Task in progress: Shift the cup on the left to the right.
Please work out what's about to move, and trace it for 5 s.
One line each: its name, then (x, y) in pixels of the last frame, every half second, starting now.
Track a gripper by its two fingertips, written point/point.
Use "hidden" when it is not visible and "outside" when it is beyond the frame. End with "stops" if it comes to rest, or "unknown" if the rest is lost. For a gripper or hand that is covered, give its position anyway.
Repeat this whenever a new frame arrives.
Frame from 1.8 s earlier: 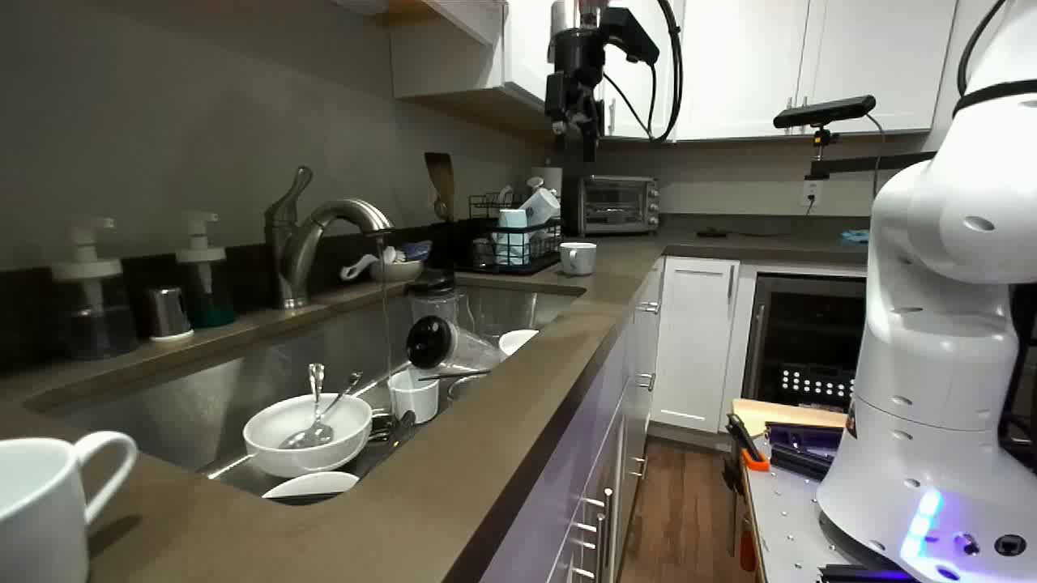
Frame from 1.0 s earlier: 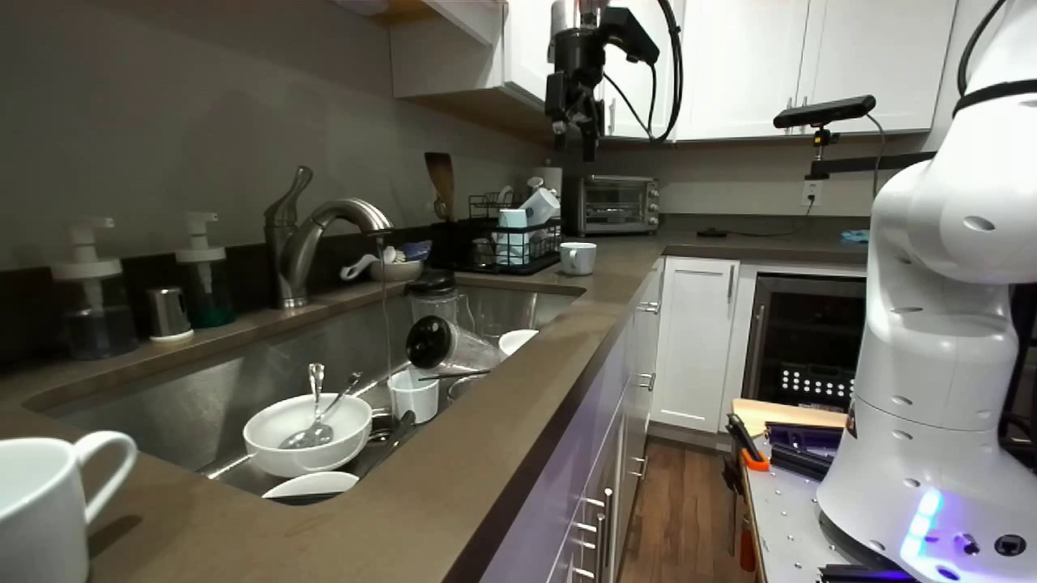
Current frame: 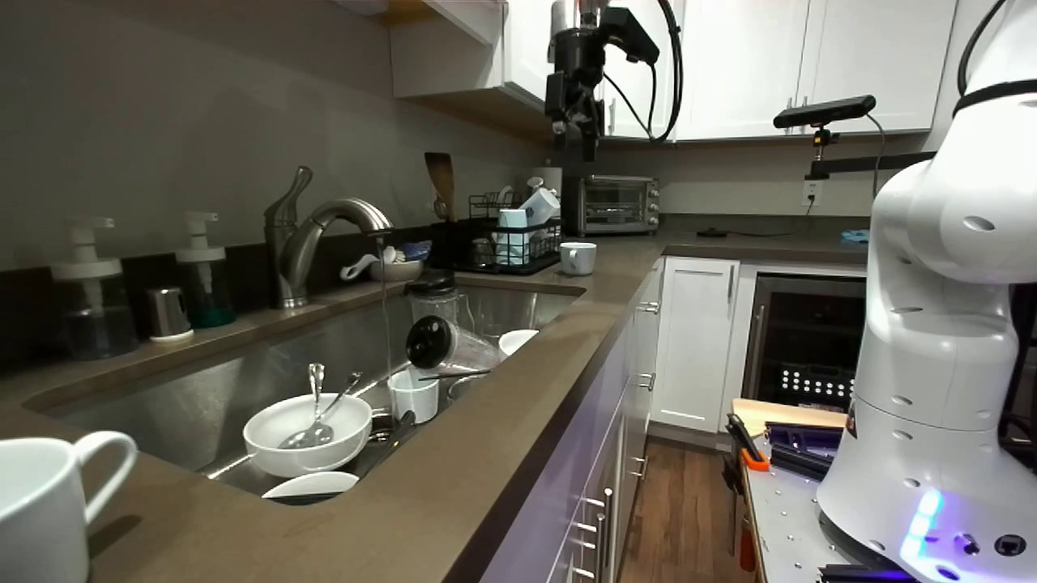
gripper: (589, 163)/(563, 154) (575, 165)/(552, 157) (541, 184)/(533, 178) (498, 222)/(514, 223) (474, 242)/(502, 244) (458, 248)/(499, 254) (421, 289)/(480, 301) (413, 291)/(482, 300) (408, 298)/(483, 306) (408, 302)/(483, 310) (369, 337)/(449, 351)

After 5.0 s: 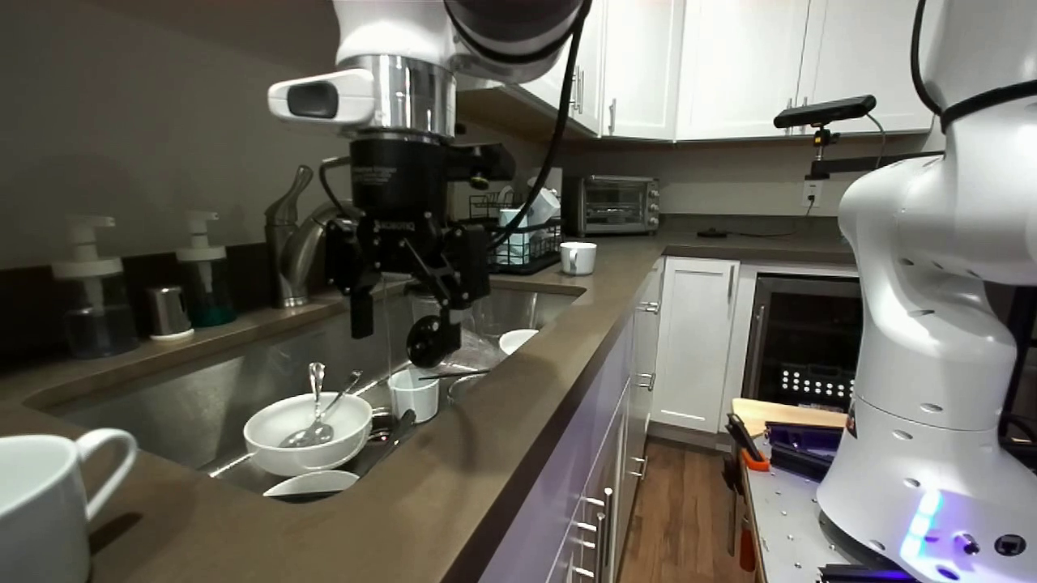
gripper: (369, 337)/(449, 351) (295, 373)/(378, 390) (286, 380)/(372, 398) (246, 406)/(341, 425) (175, 443)/(270, 468) (109, 457)/(209, 483) (93, 483)/(170, 500) (74, 484)/(152, 501) (74, 479)/(126, 491) (93, 486)/(114, 491) (93, 484)/(118, 489)

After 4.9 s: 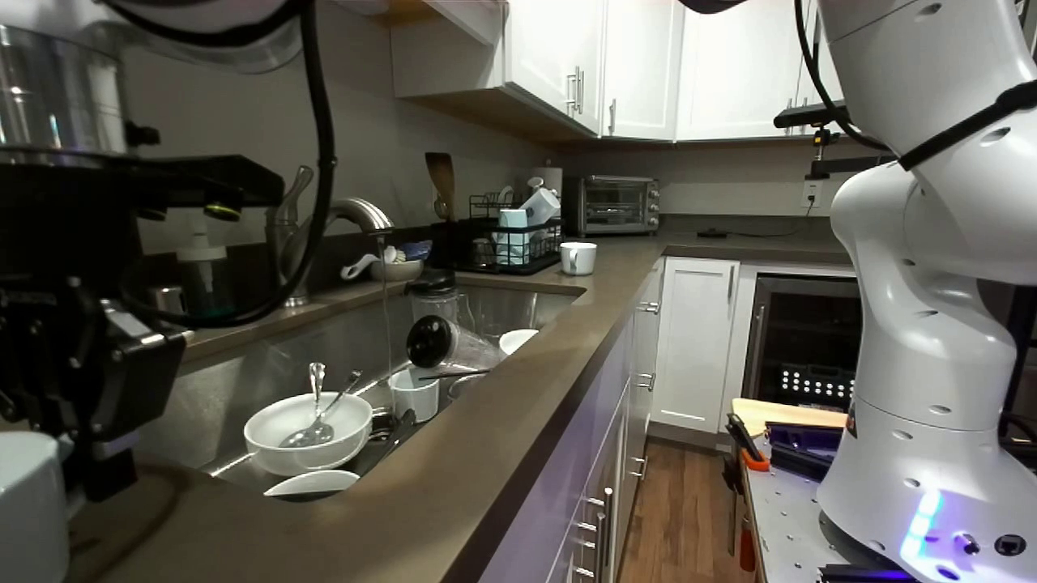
white cup with handle: (7, 515) (7, 515) (7, 515) (6, 516) (4, 518) (10, 509) (63, 404) (231, 308) (345, 292) (386, 313) (389, 322)
gripper: (95, 485)/(113, 490) (77, 470)/(139, 485) (46, 455)/(150, 478) (60, 480)/(123, 495) (80, 490)/(99, 494) (88, 487)/(108, 491) (155, 373)/(172, 376) (308, 296)/(318, 298) (405, 289)/(411, 291) (442, 319)/(445, 323) (439, 325)/(441, 330)

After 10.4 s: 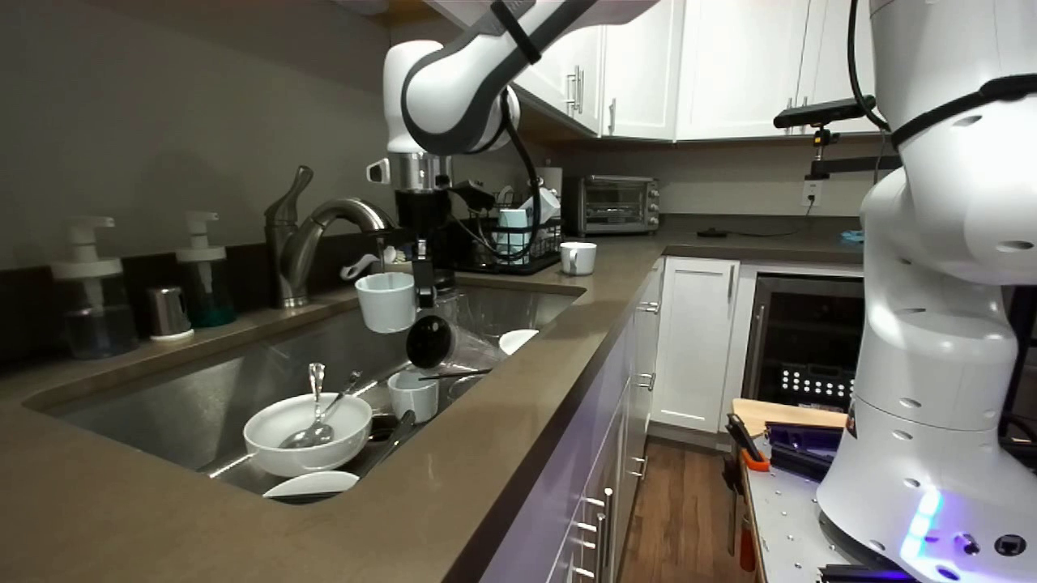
white cup with handle: (389, 301) (389, 301) (389, 301) (391, 303) (402, 310) (429, 303) (451, 287) (472, 269) (494, 256) (514, 253) (526, 254)
gripper: (428, 304)/(427, 308) (428, 304)/(427, 308) (428, 304)/(427, 308) (428, 304)/(427, 308) (439, 312)/(439, 316) (466, 304)/(466, 307) (486, 281)/(483, 284) (501, 270)/(497, 272) (517, 260)/(512, 262) (532, 258)/(526, 260) (541, 258)/(535, 260)

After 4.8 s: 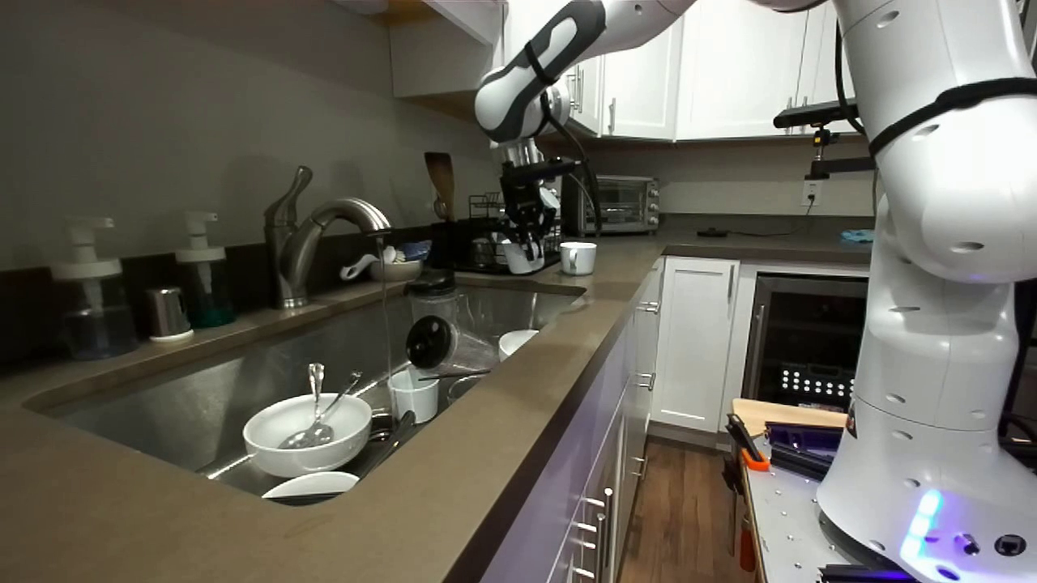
white cup with handle: (523, 254) (529, 254) (538, 253) (551, 258) (556, 260) stops
gripper: (538, 258)/(532, 260) (540, 259)/(533, 261) (545, 258)/(538, 259) (556, 263)/(549, 264) (562, 267)/(555, 268) stops

